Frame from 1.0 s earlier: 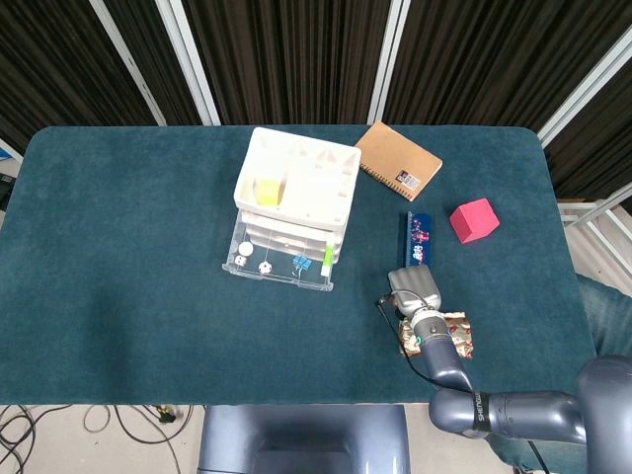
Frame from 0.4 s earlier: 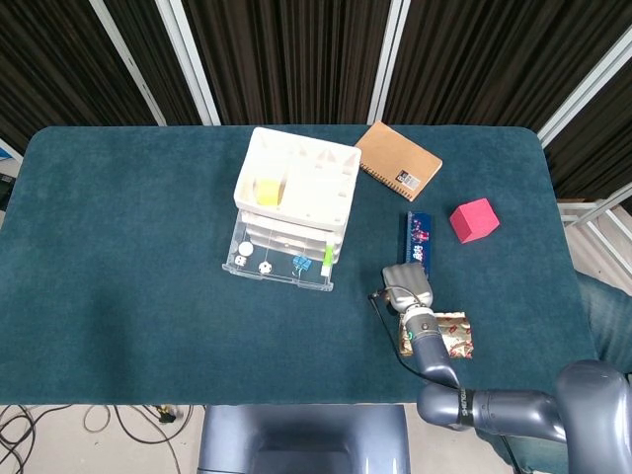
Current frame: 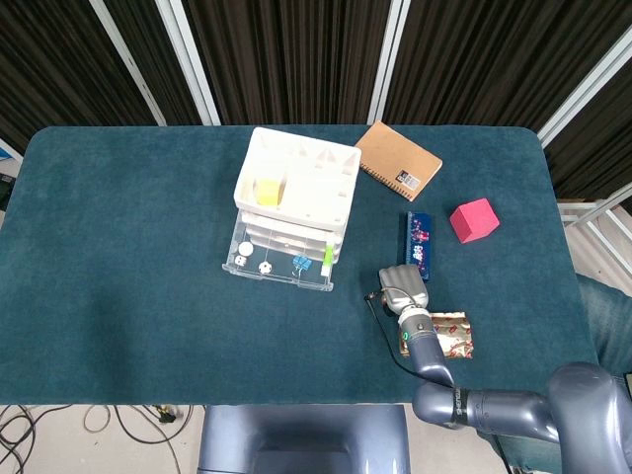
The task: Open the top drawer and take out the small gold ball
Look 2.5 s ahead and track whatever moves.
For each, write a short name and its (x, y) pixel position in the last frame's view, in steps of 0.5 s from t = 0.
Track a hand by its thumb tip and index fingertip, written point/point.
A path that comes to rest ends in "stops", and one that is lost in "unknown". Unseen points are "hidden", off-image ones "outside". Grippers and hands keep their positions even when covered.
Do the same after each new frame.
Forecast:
five-fingered robot hand: (389, 297)/(387, 291) (389, 295)/(386, 286) (397, 285)/(392, 274) (444, 274)/(439, 238) (468, 265)/(466, 215) (491, 335)/(497, 278)

